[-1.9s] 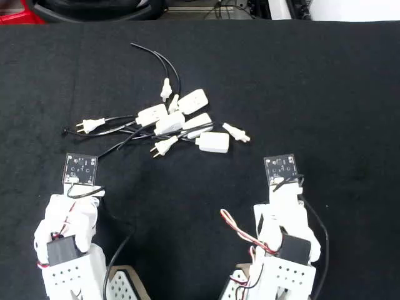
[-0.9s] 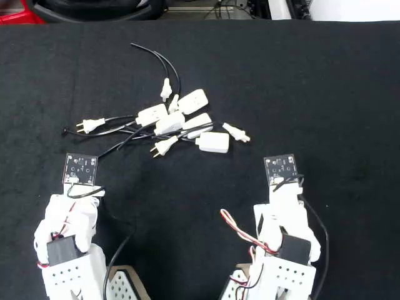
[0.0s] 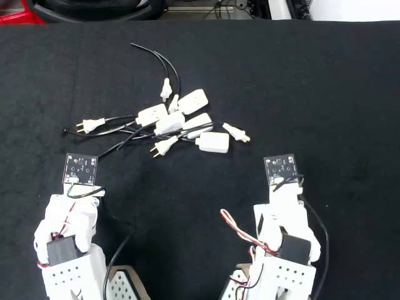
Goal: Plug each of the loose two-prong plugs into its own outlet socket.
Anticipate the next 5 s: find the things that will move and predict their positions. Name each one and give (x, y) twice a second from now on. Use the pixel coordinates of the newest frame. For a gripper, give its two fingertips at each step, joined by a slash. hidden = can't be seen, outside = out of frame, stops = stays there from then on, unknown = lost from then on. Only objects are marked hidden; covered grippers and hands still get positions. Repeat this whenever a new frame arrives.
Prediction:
left gripper: (89, 181)/(84, 181) (89, 181)/(84, 181) (89, 181)/(84, 181) (89, 181)/(84, 181) (72, 177)/(66, 176) (164, 161)/(152, 145) (201, 159)/(196, 135) (215, 156)/(205, 132) (218, 157)/(213, 137) (202, 165)/(199, 146) (172, 180)/(167, 164)
right gripper: (279, 181)/(274, 182) (279, 181)/(274, 182) (279, 181)/(274, 182) (279, 181)/(274, 182) (274, 179)/(269, 181) (291, 183)/(286, 183) (298, 184)/(292, 184) (294, 184)/(289, 184) stops

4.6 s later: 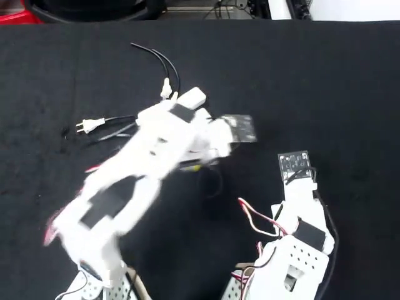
white outlet socket with black cord: hidden hidden (139, 202) (139, 203) (140, 212) (142, 221) (142, 221) (142, 221) hidden hidden (148, 199)
left gripper: (198, 166)/(195, 148) (165, 184)/(160, 168) (133, 201)/(126, 188) (127, 205)/(119, 189) (130, 198)/(116, 178) (129, 209)/(112, 186) (126, 230)/(120, 202) (134, 234)/(131, 209) (149, 233)/(144, 211) (151, 210)/(144, 189) (152, 195)/(140, 175)

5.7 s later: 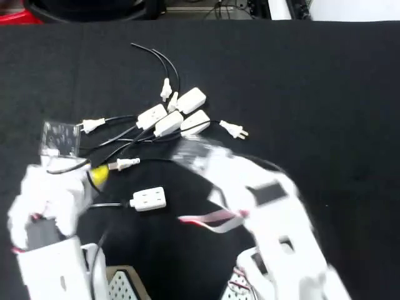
white two-prong plug with black cord: (138, 163) (138, 163) (141, 164) (163, 169) (195, 176) (221, 181) (221, 182) (222, 189) stops
left gripper: (107, 167)/(78, 159) (114, 181)/(83, 170) (117, 186)/(88, 173) stops
right gripper: (222, 172)/(215, 184) (198, 156)/(190, 173) (202, 158)/(198, 171) (228, 162)/(227, 168) (268, 167)/(265, 173) (290, 171)/(284, 177) (253, 173)/(240, 180) (252, 181)/(237, 185) (250, 183)/(231, 183) (242, 185)/(225, 180) (234, 181)/(224, 177)

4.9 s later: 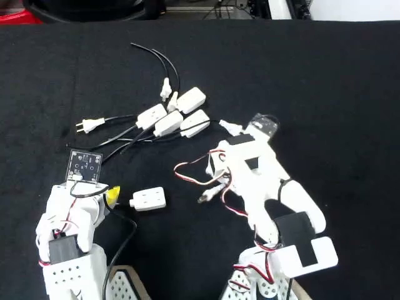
white two-prong plug with black cord: (217, 189) (231, 180) (242, 191) (235, 190) (234, 192) (240, 177) (243, 169) (241, 170) (236, 171) (228, 172) (222, 171)
right gripper: (233, 184)/(223, 179) (241, 172)/(229, 172) (242, 177)/(233, 183) (238, 175)/(227, 183) (235, 178)/(224, 189) (244, 170)/(233, 180) (249, 166)/(238, 175) (249, 167)/(238, 175) (244, 169)/(233, 177) (237, 171)/(227, 179) (231, 170)/(220, 178)

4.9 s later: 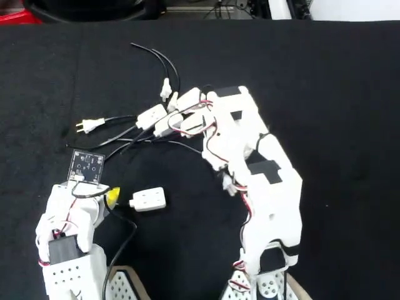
white two-prong plug with black cord: (221, 172) (226, 165) hidden hidden hidden hidden (244, 120) (247, 119) (247, 119) (247, 119) hidden
left gripper: (119, 187)/(92, 174) (119, 187)/(92, 174) (136, 171)/(100, 161) (152, 155)/(108, 148) (150, 168)/(110, 153) (137, 201)/(110, 168) (141, 225)/(127, 183) (146, 219)/(137, 188) (150, 205)/(142, 186) (154, 181)/(142, 168) (139, 176)/(120, 163)
right gripper: (230, 171)/(219, 179) (234, 164)/(224, 171) (202, 173)/(192, 180) (169, 183)/(161, 189) (182, 172)/(173, 177) (226, 148)/(216, 151) (257, 133)/(245, 133) (258, 132)/(247, 132) (258, 132)/(247, 132) (253, 133)/(242, 133) (230, 138)/(219, 141)

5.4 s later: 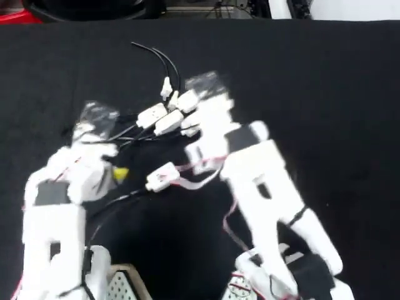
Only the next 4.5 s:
white two-prong plug with black cord: hidden hidden (168, 148) (166, 153) (165, 153) (162, 151) (159, 156) (163, 153) (163, 156) (164, 162)
left gripper: (127, 172)/(103, 159) (119, 184)/(95, 172) (111, 196)/(86, 184) stops
right gripper: (211, 142)/(201, 146) (195, 147)/(185, 152) (179, 152)/(170, 158) (177, 157)/(168, 164) (176, 157)/(167, 163) (172, 154)/(163, 161) (169, 159)/(160, 166) (173, 157)/(164, 164) (174, 159)/(165, 166) (174, 164)/(165, 171)

